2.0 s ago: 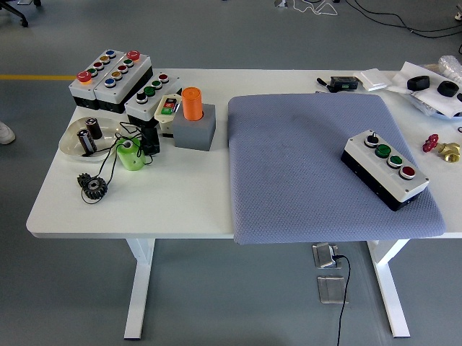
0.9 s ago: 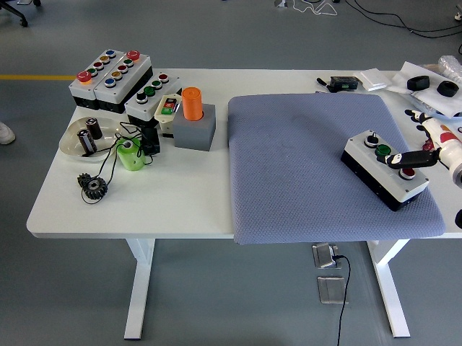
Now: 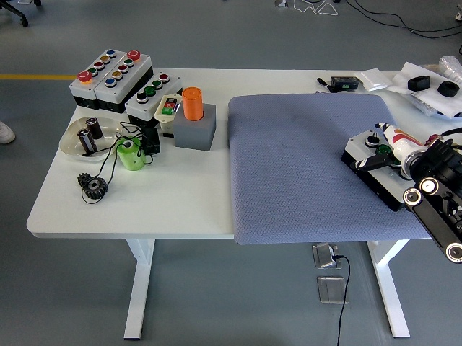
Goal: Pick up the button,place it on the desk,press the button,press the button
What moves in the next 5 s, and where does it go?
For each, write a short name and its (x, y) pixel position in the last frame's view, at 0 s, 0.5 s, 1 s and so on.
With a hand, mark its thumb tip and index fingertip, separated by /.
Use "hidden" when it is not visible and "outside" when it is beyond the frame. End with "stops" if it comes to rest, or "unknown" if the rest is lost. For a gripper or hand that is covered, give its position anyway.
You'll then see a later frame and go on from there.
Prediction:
white and black four-button control box: (385, 169) (385, 169) (386, 169) (391, 167) (382, 157) (315, 173) (310, 185) (320, 177) (328, 181) stops
five-fingered robot hand: (352, 166)/(376, 125) (358, 170)/(380, 130) (362, 171)/(385, 139) (367, 170)/(392, 139) (360, 165)/(380, 128) (305, 192)/(293, 147) (302, 203)/(284, 161) (310, 196)/(296, 154) (318, 199)/(304, 157) (320, 193)/(302, 151) (332, 174)/(323, 127)

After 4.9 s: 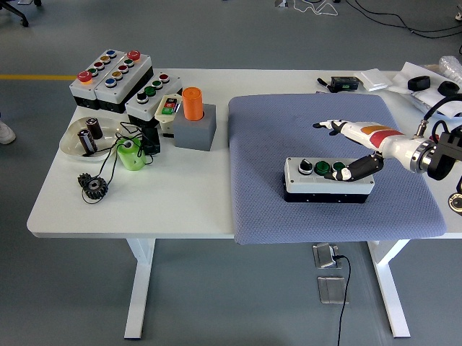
five-fingered robot hand: (325, 176)/(314, 125) (360, 164)/(358, 134) (362, 173)/(359, 158) (359, 178)/(357, 164) (359, 180)/(357, 165) (350, 172)/(348, 159) (338, 173)/(336, 159) (338, 178)/(336, 164) (341, 158)/(339, 145) (370, 94)/(365, 88) (404, 99)/(417, 53)

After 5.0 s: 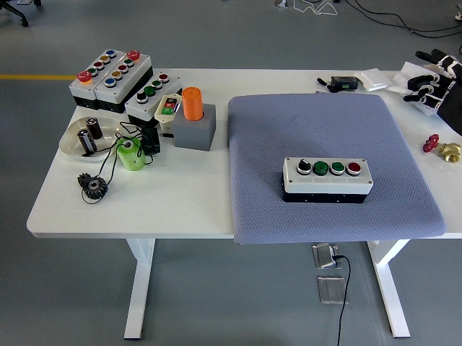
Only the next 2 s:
five-fingered robot hand: (404, 99)/(417, 53) (433, 92)/(421, 66) (440, 89)/(429, 64) stops

